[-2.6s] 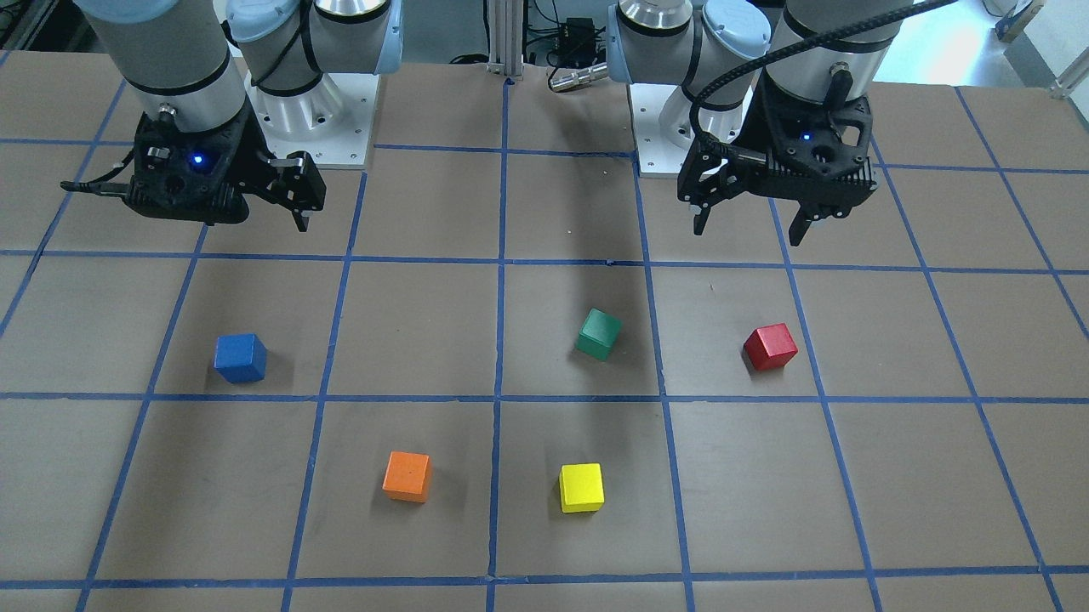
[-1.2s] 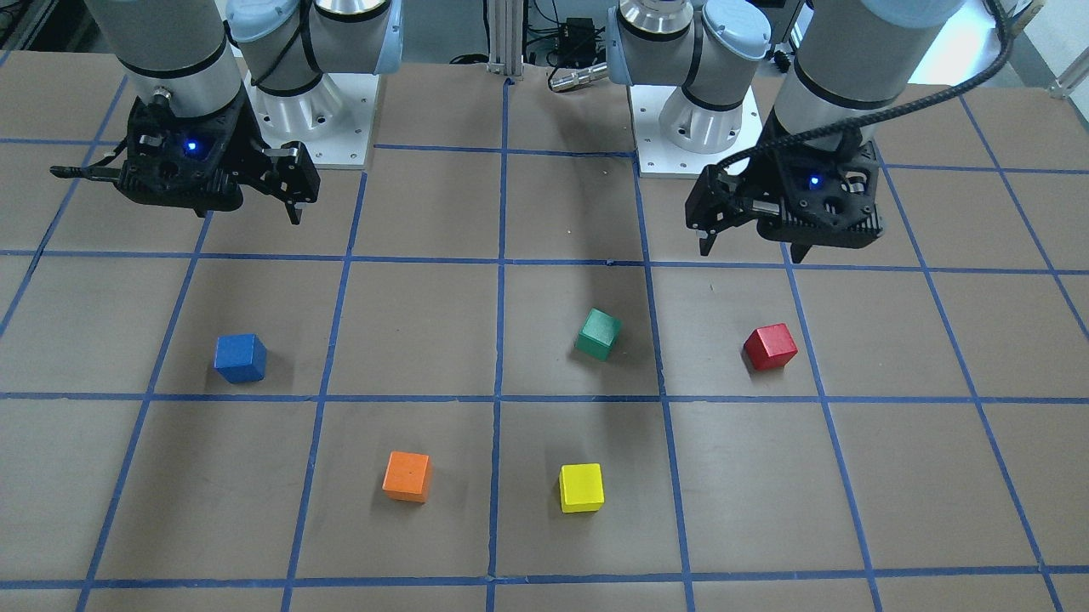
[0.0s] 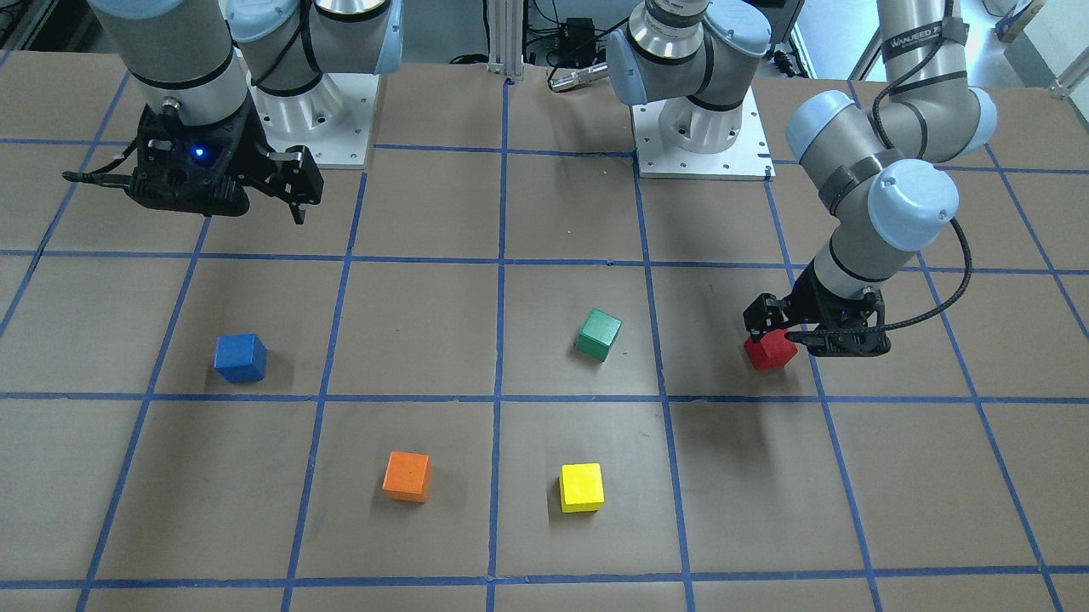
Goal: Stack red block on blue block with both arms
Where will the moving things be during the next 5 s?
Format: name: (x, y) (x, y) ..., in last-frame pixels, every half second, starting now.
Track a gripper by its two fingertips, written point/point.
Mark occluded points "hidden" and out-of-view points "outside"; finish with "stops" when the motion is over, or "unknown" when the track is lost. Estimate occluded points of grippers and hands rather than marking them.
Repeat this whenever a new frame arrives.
red block: (769, 347) (769, 347) (768, 350) (691, 353) (599, 357) (529, 373) (511, 392) (492, 411) stops
robot's left gripper: (815, 337)/(756, 338) (801, 349)/(748, 350) (788, 353)/(756, 354) (759, 351)/(724, 352) (635, 352)/(598, 355) (545, 373)/(508, 377) (520, 398)/(479, 403) (552, 407)/(486, 412) (694, 369)/(618, 368) (779, 280)/(693, 276) (787, 243)/(701, 239)
robot's right gripper: (299, 219)/(216, 212) (299, 219)/(216, 212) (304, 221)/(223, 214) (307, 221)/(227, 215) (313, 228)/(234, 222) (307, 224)/(227, 217) (308, 188)/(228, 181) (306, 154)/(225, 148) (302, 170)/(220, 163) (338, 219)/(261, 218) (387, 309)/(320, 296)

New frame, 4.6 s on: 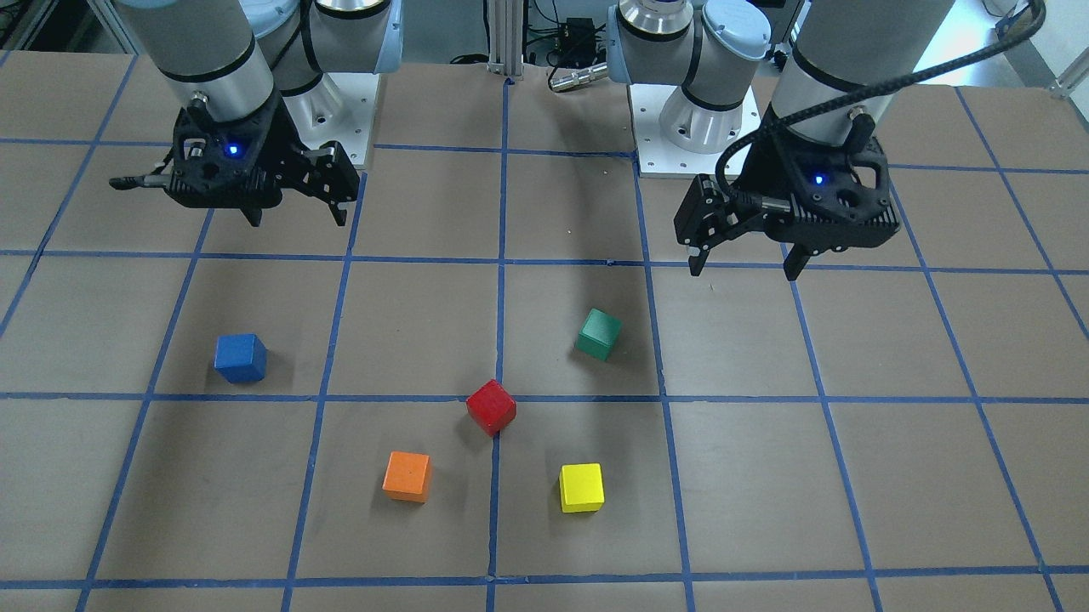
red block: (492, 406) (492, 406) (492, 406) (492, 406) (492, 406) (493, 408) (495, 411) (497, 407) (485, 396) (393, 351) (314, 319)
robot's left gripper: (786, 266)/(699, 262) (783, 241)/(698, 237) stops
robot's right gripper: (347, 234)/(270, 234) (401, 324)/(336, 307) (449, 364)/(398, 333) (478, 379)/(430, 343) (496, 402)/(449, 365) (505, 426)/(458, 388) (506, 430)/(460, 392) (507, 419)/(475, 393) (508, 403)/(480, 382) (430, 355)/(394, 339) (324, 310)/(286, 303)

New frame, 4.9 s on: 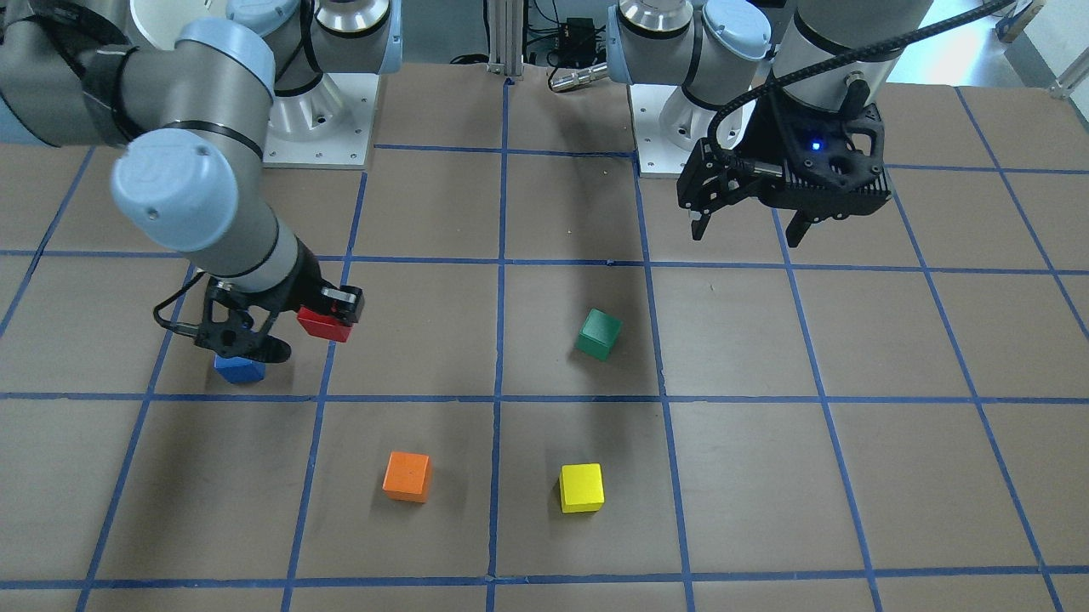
red block: (325, 318) (282, 324) (239, 330) (228, 334) (223, 337) (220, 340) stops
robot's right gripper: (353, 319)/(314, 310) (263, 308)/(223, 305) (252, 328)/(212, 329) (253, 334)/(213, 336) (240, 338)/(200, 341) (241, 337)/(202, 340) (242, 339)/(203, 342) (243, 341)/(204, 344) (241, 345)/(201, 348) (252, 341)/(186, 346) (241, 324)/(170, 329)

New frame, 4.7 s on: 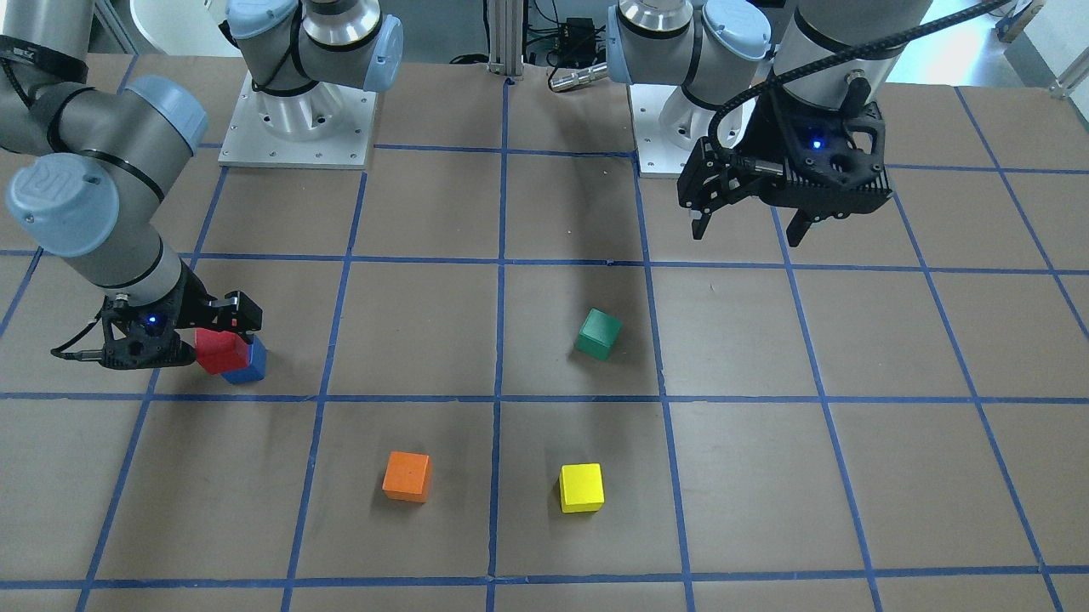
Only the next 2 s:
robot's right gripper: (249, 338)/(181, 344) (235, 292)/(161, 294) (283, 229)/(206, 227) (291, 204)/(209, 202) (302, 202)/(221, 196)

